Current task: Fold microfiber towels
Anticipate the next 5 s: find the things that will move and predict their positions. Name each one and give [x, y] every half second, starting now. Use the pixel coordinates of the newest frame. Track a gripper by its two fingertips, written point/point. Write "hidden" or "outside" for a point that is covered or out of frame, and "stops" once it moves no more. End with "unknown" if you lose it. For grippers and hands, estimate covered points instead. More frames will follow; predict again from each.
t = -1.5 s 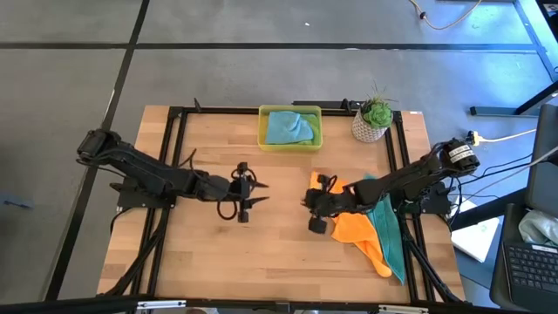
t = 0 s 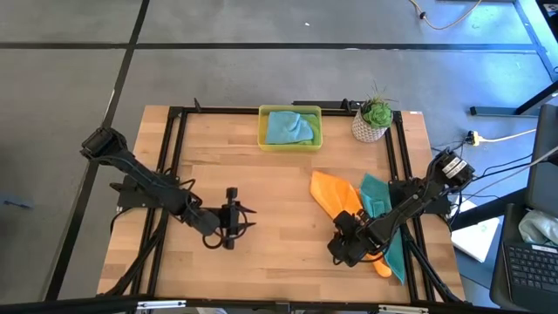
orange microfiber towel: [350, 219] [335, 222] [320, 226] [311, 230] [296, 230] [290, 231] [287, 231] [289, 200] stops
robot's left gripper: [256, 213]/[256, 223] [259, 203]/[259, 212] [255, 188]/[255, 196] [245, 170]/[246, 179] [245, 168]/[246, 177] [245, 169]/[246, 179] [247, 169]/[248, 179] [247, 169]/[248, 179] [238, 193]/[237, 202] [242, 212]/[242, 219] [247, 225]/[246, 230]
robot's right gripper: [336, 233]/[341, 227] [316, 231]/[316, 230] [282, 222]/[282, 222] [265, 248]/[265, 247] [244, 250]/[242, 246] [265, 227]/[263, 217] [302, 212]/[303, 206] [299, 173]/[300, 171] [295, 191]/[295, 190] [322, 215]/[322, 214] [333, 253]/[334, 251]

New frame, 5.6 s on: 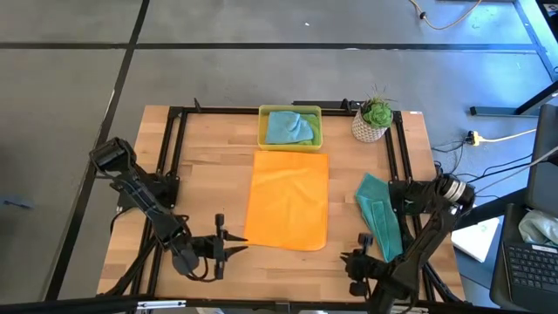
robot's left gripper: [248, 241]/[248, 246] [256, 237]/[256, 242] [252, 240]/[250, 245] [247, 235]/[242, 242] [249, 226]/[244, 232] [247, 223]/[243, 230] [245, 228]/[240, 235] [243, 230]/[239, 237] [246, 232]/[242, 239] [270, 227]/[268, 236] [282, 214]/[281, 223]
robot's right gripper: [342, 257]/[342, 254] [338, 245]/[338, 244] [325, 256]/[324, 249] [329, 246]/[326, 237] [329, 239]/[324, 233] [317, 247]/[314, 240] [316, 247]/[313, 240] [318, 244]/[317, 242] [317, 243]/[317, 242] [301, 235]/[301, 234] [299, 210]/[300, 209]

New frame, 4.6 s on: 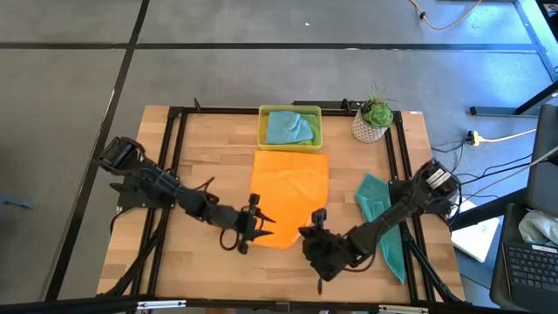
orange microfiber towel: [287, 198] [287, 196] [286, 195] [286, 193] [286, 191] [287, 190] [287, 190] [287, 191] [286, 202] [284, 215] [286, 208]
robot's left gripper: [275, 224]/[273, 233] [285, 211]/[284, 221] [296, 206]/[296, 215] [294, 207]/[294, 216] [278, 218]/[277, 227] [262, 219]/[260, 228] [247, 225]/[246, 233] [244, 227]/[244, 227] [238, 234]/[238, 234] [233, 251]/[233, 251] [240, 195]/[240, 195]
robot's right gripper: [299, 230]/[299, 230] [299, 206]/[299, 206] [300, 206]/[300, 205] [304, 208]/[304, 208] [309, 207]/[309, 207] [311, 207]/[312, 207] [313, 209]/[313, 208] [316, 218]/[316, 217] [319, 249]/[319, 248] [316, 264]/[316, 263] [325, 204]/[325, 203]

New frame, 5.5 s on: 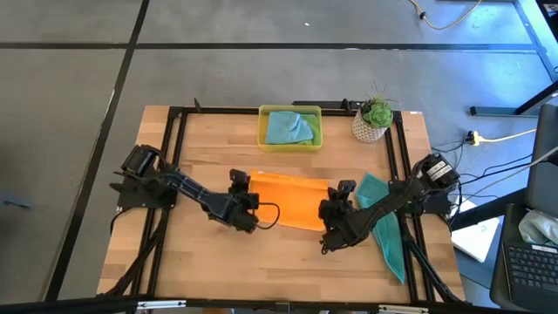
robot's left gripper: [249, 178]/[249, 178] [251, 171]/[251, 171] [250, 171]/[250, 171] [245, 167]/[246, 170] [247, 173]/[248, 177] [251, 194]/[252, 198] [252, 177]/[254, 182] [267, 153]/[268, 158] [267, 154]/[268, 158] [268, 162]/[269, 167] [268, 160]/[269, 165]
robot's right gripper: [330, 189]/[330, 188] [331, 180]/[332, 180] [331, 177]/[331, 176] [330, 176]/[331, 173] [331, 175]/[332, 173] [332, 182]/[334, 178] [324, 190]/[327, 184] [337, 179]/[338, 178] [329, 182]/[333, 174] [329, 181]/[333, 174] [331, 175]/[332, 173]

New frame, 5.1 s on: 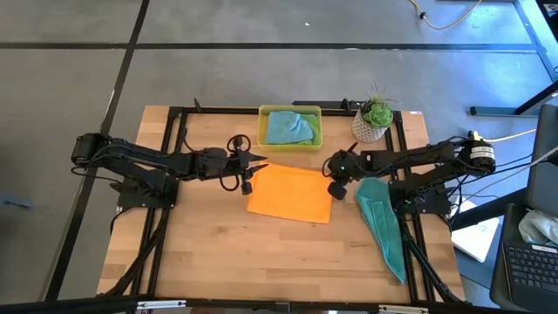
orange microfiber towel: [290, 193] [290, 193] [290, 193] [290, 193] [290, 192] [289, 193] [289, 197] [292, 205] [293, 215] [293, 226] [294, 230]
robot's left gripper: [267, 159]/[268, 164] [268, 160]/[269, 165] [269, 162]/[269, 167] [268, 166]/[268, 171] [268, 172]/[268, 177] [265, 179]/[265, 184] [264, 197]/[264, 202] [261, 214]/[261, 220] [253, 237]/[252, 242] [249, 245]/[248, 250] [254, 235]/[254, 240]
robot's right gripper: [331, 177]/[331, 176] [325, 179]/[325, 179] [328, 178]/[330, 175] [327, 183]/[331, 174] [327, 180]/[327, 178] [318, 187]/[318, 187] [309, 224]/[309, 224] [311, 253]/[311, 252] [302, 275]/[302, 274] [302, 292]/[302, 292] [306, 298]/[305, 294]

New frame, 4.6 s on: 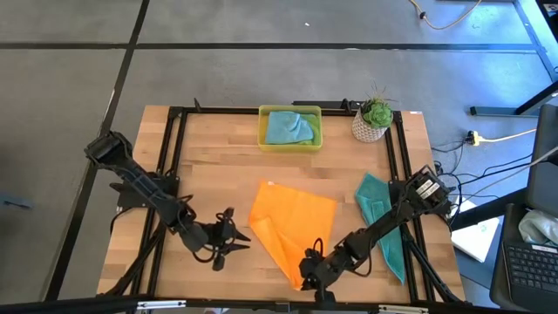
orange microfiber towel: [293, 229] [294, 230] [293, 234] [293, 235] [293, 235] [293, 235] [284, 221] [283, 208] [281, 211] [279, 215] [277, 219]
robot's left gripper: [250, 242]/[250, 247] [254, 235]/[254, 240] [254, 234]/[254, 239] [252, 227]/[252, 233] [253, 223]/[254, 228] [251, 210]/[252, 215] [255, 197]/[256, 201] [242, 193]/[243, 197] [247, 201]/[246, 205] [240, 211]/[239, 215] [233, 237]/[233, 242]
robot's right gripper: [303, 291]/[303, 290] [305, 300]/[303, 296] [297, 303]/[295, 298] [282, 275]/[281, 270] [280, 249]/[280, 244] [274, 213]/[275, 210] [272, 190]/[273, 187] [271, 182]/[273, 176] [274, 189]/[276, 180] [279, 191]/[282, 182] [278, 187]/[281, 179]

